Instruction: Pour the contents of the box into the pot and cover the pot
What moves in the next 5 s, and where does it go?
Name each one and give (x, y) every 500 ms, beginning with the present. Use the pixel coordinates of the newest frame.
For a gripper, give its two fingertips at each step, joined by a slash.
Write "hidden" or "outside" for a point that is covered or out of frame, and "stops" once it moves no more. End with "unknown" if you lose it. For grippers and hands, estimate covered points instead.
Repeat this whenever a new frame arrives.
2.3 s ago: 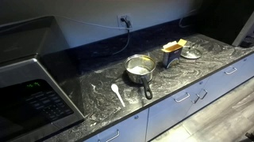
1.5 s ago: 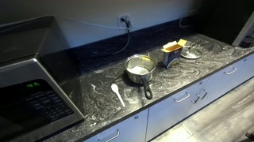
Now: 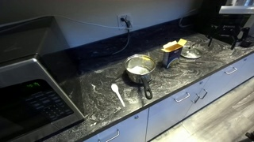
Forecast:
gripper: (230, 49)/(209, 46) (220, 50)/(202, 44) (206, 45)/(194, 38) (195, 49)/(187, 42) (191, 55)/(183, 48) (186, 57)/(178, 50) (182, 59)/(174, 52) (182, 60)/(173, 54) (182, 61)/(172, 55) (178, 61)/(173, 57) (180, 61)/(176, 59)

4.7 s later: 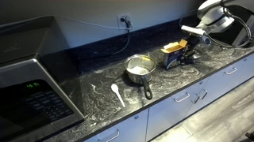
blue pasta box: (173, 56) (178, 55) (184, 45) (178, 45) (171, 46) (165, 47) (162, 48) (160, 47) stops
gripper: (178, 61)/(173, 58) (182, 59)/(177, 57) (188, 51)/(182, 49) (179, 49)/(174, 46) (174, 51)/(170, 48) (172, 51)/(168, 49) (171, 51)/(168, 49) (171, 48)/(168, 45) stops

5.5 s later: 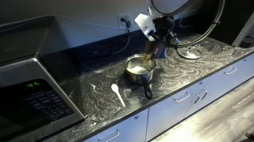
blue pasta box: (161, 46) (160, 45) (161, 45) (161, 45) (161, 44) (161, 44) (161, 44) (161, 44) (160, 43) (159, 41) (158, 39)
gripper: (170, 46)/(166, 43) (169, 46)/(166, 43) (168, 45)/(165, 42) (169, 44)/(165, 41) (169, 44)/(166, 40) (168, 43)/(165, 39) (168, 42)/(165, 39) (168, 42)/(165, 38) (168, 41)/(165, 38) (169, 41)/(166, 37) (165, 38)/(163, 34)

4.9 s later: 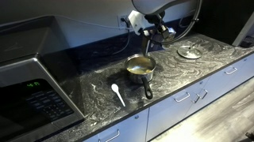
blue pasta box: (158, 39) (157, 37) (161, 36) (168, 38) (174, 40) (171, 42) (167, 45) (163, 47) stops
gripper: (166, 38)/(163, 35) (165, 37)/(162, 34) (169, 37)/(167, 34) (178, 41)/(176, 38) (182, 47)/(179, 44) (178, 49)/(175, 46) (173, 51)/(170, 48) (168, 52)/(166, 49) (166, 52)/(164, 49) (170, 55)/(166, 48) (176, 51)/(172, 43)

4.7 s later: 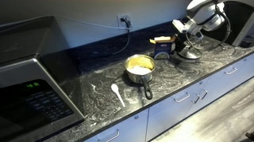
gripper: (172, 54)/(168, 47) (180, 49)/(175, 41) (193, 49)/(185, 41) (208, 55)/(193, 48) (211, 54)/(192, 48) (205, 54)/(185, 49) (186, 59)/(166, 58) (158, 66)/(140, 71) (133, 74)/(116, 80) (132, 75)/(115, 81) (126, 85)/(110, 95)

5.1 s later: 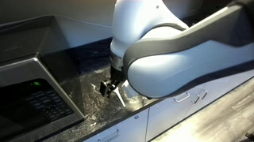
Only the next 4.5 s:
white plastic spoon: (117, 94) (117, 94) (117, 94) hidden hidden hidden hidden hidden hidden (122, 76)
gripper: (125, 85)/(109, 96) (121, 89)/(105, 99) (124, 88)/(108, 97) (126, 89)/(111, 98) (126, 91)/(112, 100) (127, 93)/(113, 101) (123, 96)/(117, 99) (120, 97)/(118, 98) (117, 88)/(115, 89) (122, 78)/(119, 78)

